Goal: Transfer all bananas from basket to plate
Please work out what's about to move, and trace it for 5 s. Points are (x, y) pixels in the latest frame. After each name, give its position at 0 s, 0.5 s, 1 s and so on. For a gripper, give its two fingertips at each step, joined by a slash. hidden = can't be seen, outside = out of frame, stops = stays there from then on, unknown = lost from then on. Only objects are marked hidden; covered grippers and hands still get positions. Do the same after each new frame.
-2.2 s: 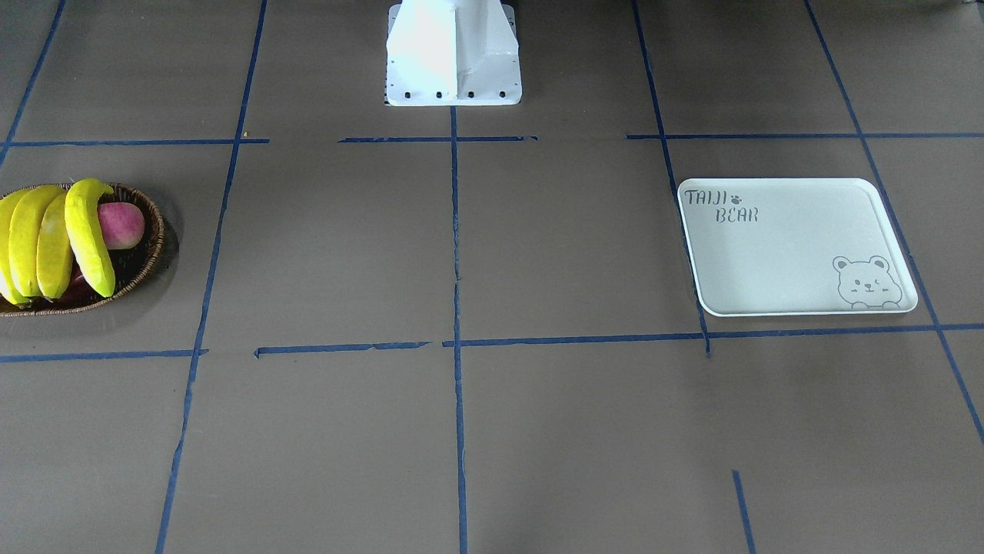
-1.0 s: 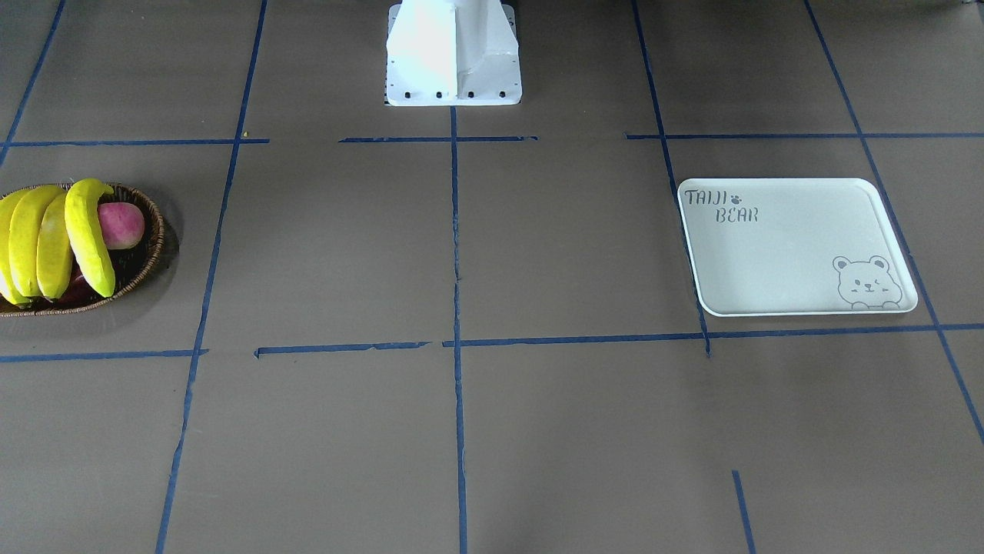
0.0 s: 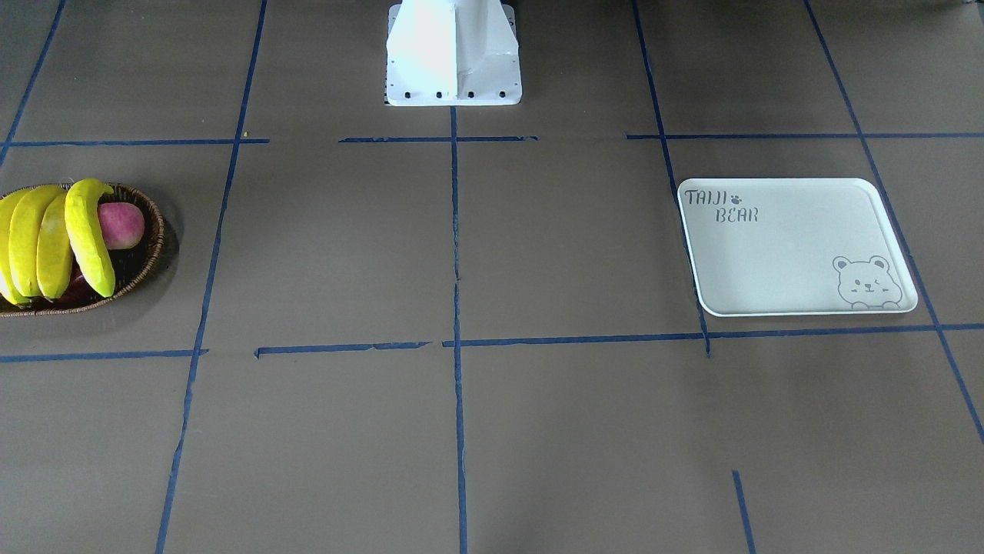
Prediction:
bright yellow banana: (86, 237) (86, 237) (86, 237) (86, 237) (86, 237) (86, 237) (89, 237) (88, 234) (127, 228) (189, 223) (282, 205)
robot's left gripper: outside outside outside outside outside outside outside outside outside outside/(967, 197) (857, 244)/(810, 236)
robot's right gripper: outside outside outside (62, 195)/(1, 210) (102, 194)/(44, 208) (105, 192)/(52, 204) (106, 194)/(61, 204) (100, 195)/(78, 200) (70, 166)/(50, 174) (161, 171)/(142, 181) (321, 175)/(302, 182)

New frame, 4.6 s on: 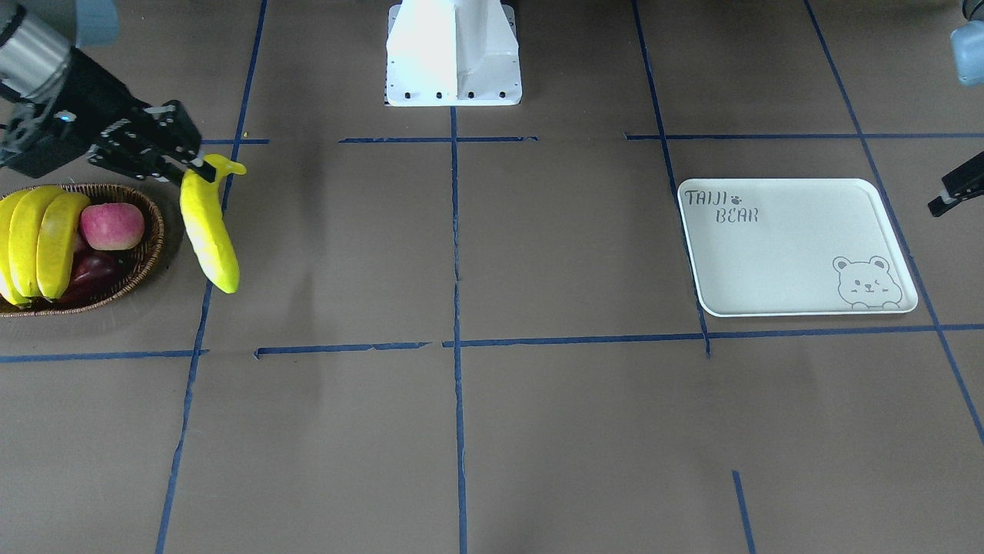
bright yellow banana: (206, 222) (311, 199) (415, 176) (458, 162) (480, 151) (487, 157) (494, 162) (501, 168) (625, 189) (753, 211) (860, 231)
robot's left gripper: outside/(933, 211) (801, 248)/(755, 239) (658, 234)/(614, 228) (570, 195)/(526, 193) (504, 165)/(459, 162) (483, 163)/(445, 160) (470, 167)/(454, 165) (491, 190)/(475, 190) (635, 250)/(618, 253) (815, 249)/(797, 252) (857, 250)/(839, 254)
robot's right gripper: (211, 176)/(193, 185) (349, 168)/(330, 176) (428, 134)/(410, 144) (472, 110)/(453, 122) (478, 103)/(459, 116) (479, 102)/(461, 115) (480, 98)/(455, 116) (484, 78)/(436, 114) (454, 67)/(407, 103) (425, 92)/(378, 122) (417, 107)/(369, 134)

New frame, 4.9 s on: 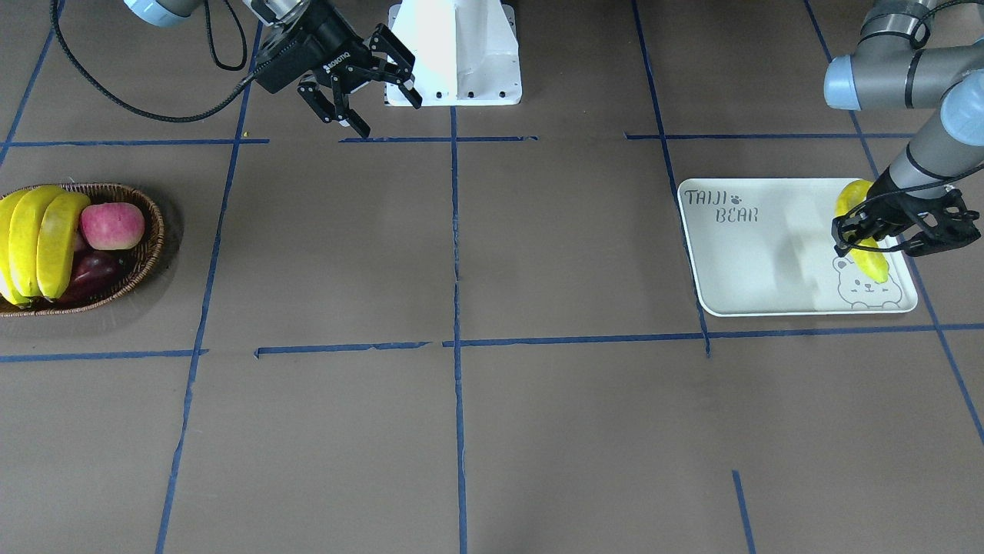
bright yellow banana: (859, 229) (863, 237) (865, 245) (854, 252) (847, 257) stops
robot's left gripper: (855, 249)/(837, 253) (863, 259)/(845, 263) (862, 262)/(844, 266) (864, 261)/(841, 266) (873, 253)/(822, 261) (827, 228)/(779, 234) (764, 212)/(720, 217) (724, 199)/(681, 204) stops
robot's right gripper: (417, 105)/(370, 133) (416, 108)/(368, 135) (414, 108)/(367, 135) (411, 109)/(364, 136) (373, 123)/(325, 146) (274, 162)/(222, 176) (167, 180)/(106, 190) (73, 167)/(7, 177) (49, 183)/outside (45, 190)/outside (45, 199)/outside

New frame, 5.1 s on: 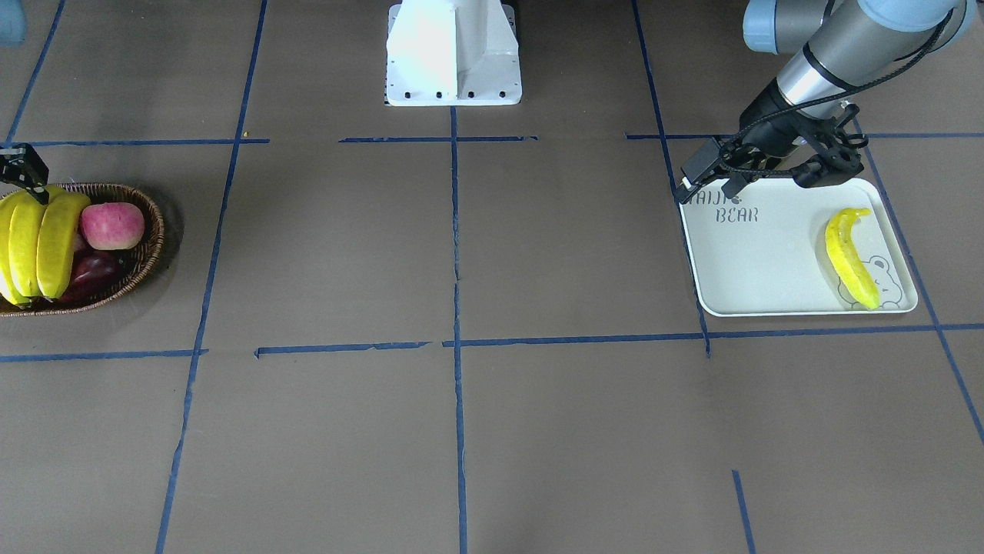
curved yellow banana: (26, 239) (26, 239) (23, 237) (15, 233) (6, 229) (1, 211) (100, 204) (252, 206) (345, 182) (412, 148) (421, 143)
robot's left gripper: (723, 195)/(679, 200) (723, 195)/(680, 200) (723, 195)/(680, 200) (724, 195)/(681, 199) (724, 195)/(681, 200) (724, 196)/(681, 201) (698, 200)/(653, 202) (607, 174)/(563, 172) (534, 161)/(488, 152) (493, 159)/(443, 149) (462, 168)/(412, 159)
robot's right gripper: (45, 200)/outside (46, 201)/(0, 207) (46, 202)/(3, 207) (40, 204)/(17, 207) (24, 197)/(0, 201) outside (53, 183)/(33, 192) (259, 171)/(241, 180) (380, 129)/(363, 140) (413, 104)/(397, 117) (430, 85)/(414, 99)

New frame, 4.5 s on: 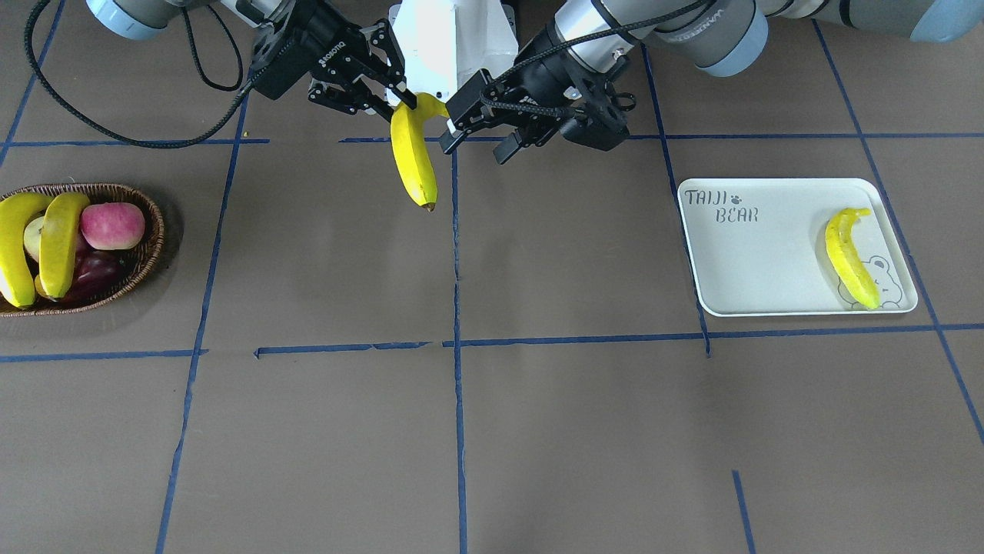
curved yellow banana: (412, 148) (421, 143) (430, 138) (439, 133) (494, 169) (564, 202) (673, 210) (783, 219) (811, 231) (804, 244) (798, 255)
robot's left gripper: (493, 159)/(443, 149) (462, 168)/(412, 159) (445, 157)/(401, 148) (430, 156)/(413, 152) (450, 176)/(432, 173) (571, 242)/(556, 246) (739, 256)/(724, 260) (813, 245)/(797, 249) (818, 255)/(802, 260) (811, 265)/(792, 271) (850, 261)/(800, 270)
robot's right gripper: (413, 104)/(397, 117) (430, 85)/(414, 99) (434, 83)/(417, 97) (435, 81)/(417, 97) (441, 52)/(396, 93) (430, 48)/(384, 90) (401, 77)/(354, 114) (385, 92)/(338, 125) (381, 95)/(334, 127) (376, 98)/(328, 130) (344, 118)/(294, 144)

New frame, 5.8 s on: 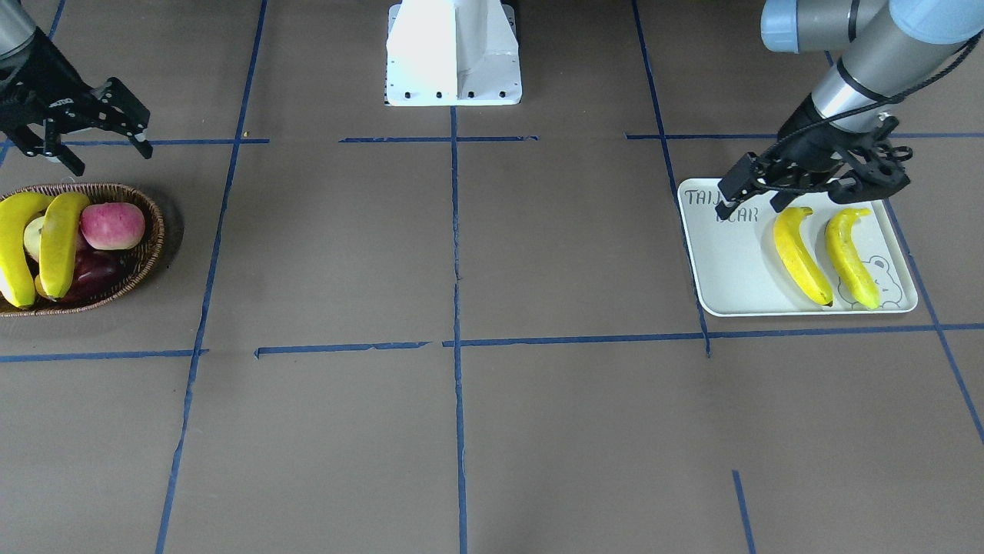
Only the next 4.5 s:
darker yellow banana: (57, 243) (57, 243) (57, 243) (56, 242) (54, 241) (53, 240) (73, 227) (105, 208) (237, 176) (372, 143)
robot's left gripper: (773, 210)/(722, 216) (716, 203)/(667, 210) (710, 202)/(660, 210) (710, 204)/(661, 211) (710, 204)/(661, 211) (711, 203)/(662, 211) (711, 202)/(662, 210) (706, 203)/(657, 210) (654, 195)/(605, 197) (584, 170)/(539, 162)
robot's right gripper: (151, 156)/(89, 172) (92, 177)/(25, 188) (69, 200)/(0, 208) (82, 203)/(15, 212) (82, 208)/(27, 215) (72, 213)/(43, 217) (62, 195)/(33, 200) (123, 172)/(96, 181) (298, 152)/(276, 163) (408, 111)/(389, 125)

